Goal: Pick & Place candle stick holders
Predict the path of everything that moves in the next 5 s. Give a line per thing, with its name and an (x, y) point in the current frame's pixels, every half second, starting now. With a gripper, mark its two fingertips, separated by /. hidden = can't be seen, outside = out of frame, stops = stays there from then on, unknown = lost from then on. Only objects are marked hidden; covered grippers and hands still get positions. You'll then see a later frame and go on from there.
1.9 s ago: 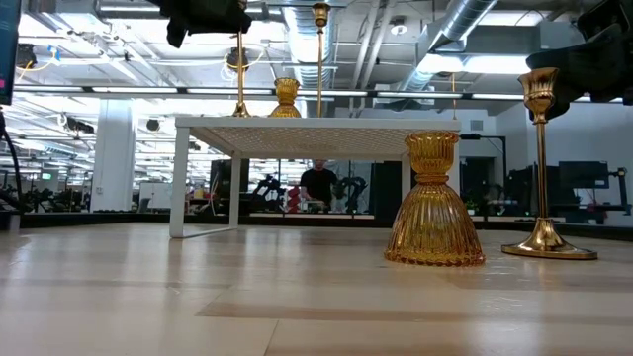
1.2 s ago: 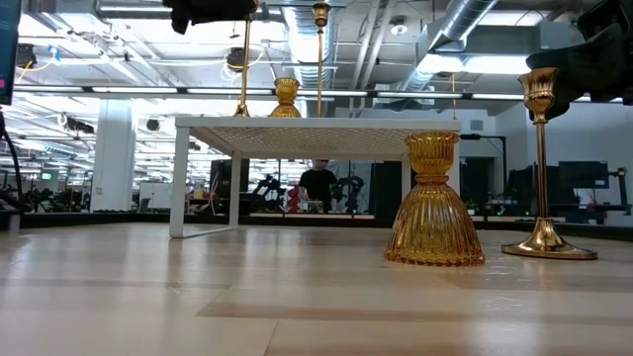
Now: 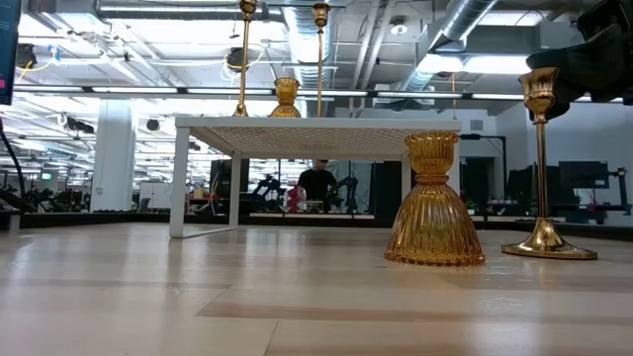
tall gold metal candlestick holder: (544, 165) (544, 165) (544, 165) (544, 165) (544, 165) (544, 165) (544, 165) (544, 165) (566, 195) (603, 244) (625, 273)
robot's left gripper: outside outside (227, 37)/(227, 37) (145, 38)/(144, 38) (164, 69)/(163, 69) (170, 52)/(170, 52) stops
robot's right gripper: (530, 62)/(530, 62) (530, 62)/(530, 62) (530, 60)/(530, 60) (518, 52)/(518, 52) (508, 65)/(508, 65) (499, 115)/(499, 115) (501, 165)/(501, 165) (511, 169)/(511, 169) (521, 179)/(521, 179) (577, 170)/(577, 170) outside

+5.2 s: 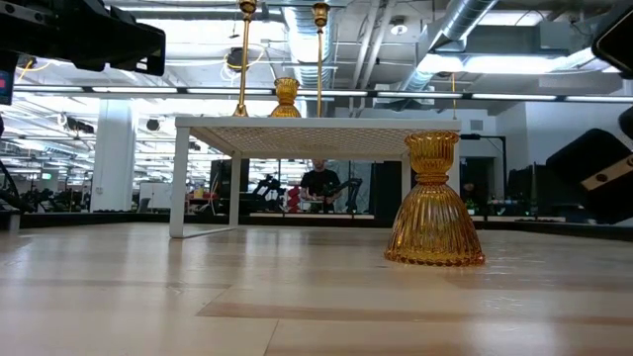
robot's left gripper: (171, 50)/(171, 50) (171, 58)/(171, 58) (172, 61)/(172, 61) (172, 61)/(172, 61) (172, 61)/(172, 61) (172, 65)/(172, 65) stops
robot's right gripper: outside (530, 177)/(530, 177) (477, 197)/(475, 198) (480, 182)/(464, 195) (460, 164)/(445, 184) (434, 151)/(417, 172) (435, 145)/(415, 168) (427, 142)/(412, 159) (426, 149)/(415, 161) (424, 152)/(406, 174) (430, 147)/(408, 171)

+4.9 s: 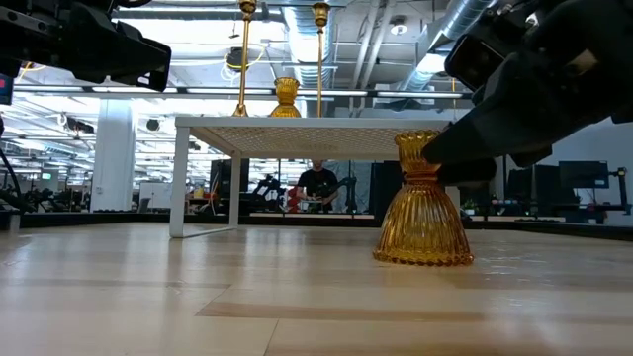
amber ribbed glass candle holder: (422, 198) (426, 194) (427, 189) (421, 180) (404, 113) (385, 32) (371, 55) (365, 93) (362, 103) stops
robot's right gripper: (431, 150)/(409, 174) (422, 142)/(404, 163) (418, 145)/(406, 159) (415, 139)/(404, 155) (380, 81)/(370, 101) outside (365, 24)/(366, 36) (357, 75)/(362, 83) (351, 93)/(358, 102) (356, 72)/(364, 86) outside/(396, 23)

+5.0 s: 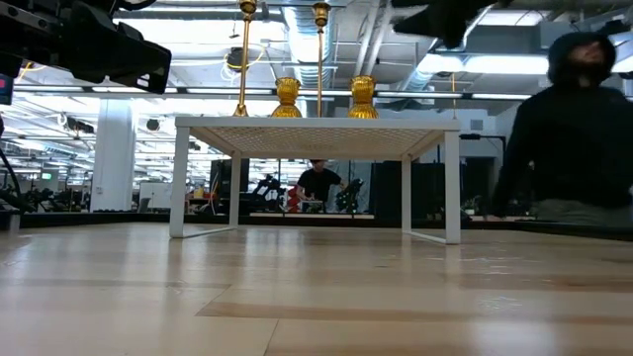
tall gold metal candlestick holder: hidden hidden hidden hidden hidden hidden (586, 59) (531, 48) (439, 29) (406, 54) (399, 60)
robot's right gripper: outside/(396, 23) outside outside/(552, 39) outside outside outside (631, 109)/(629, 110) (487, 20)/(486, 21) (437, 26)/(437, 26) (403, 60)/(403, 60) (394, 82)/(394, 82)

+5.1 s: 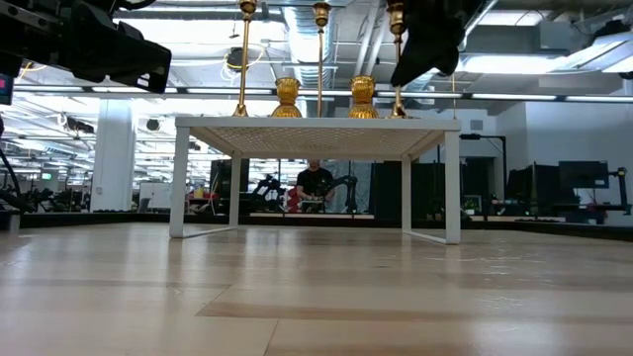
robot's right gripper: (395, 82)/(395, 82) (395, 80)/(395, 82) (406, 77)/(407, 82) (451, 29)/(450, 34) outside outside (436, 2)/(436, 2) outside (517, 13)/(517, 13) (520, 43)/(520, 43) (517, 58)/(517, 58)

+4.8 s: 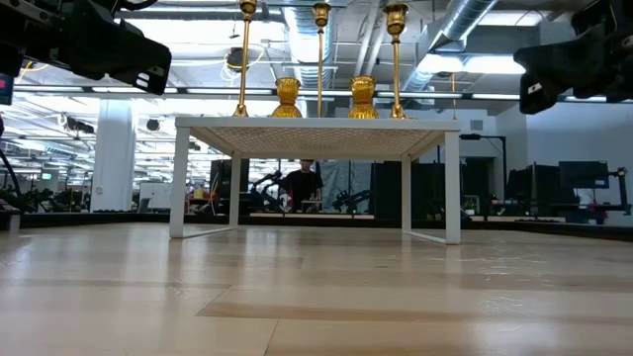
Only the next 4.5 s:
robot's left gripper: (176, 62)/(175, 62) (179, 54)/(178, 54) (175, 42)/(175, 41) (131, 50)/(130, 50) (108, 97)/(107, 97) (132, 102)/(132, 102) stops
robot's right gripper: (517, 54)/(517, 54) (517, 63)/(517, 63) (517, 69)/(517, 69) stops

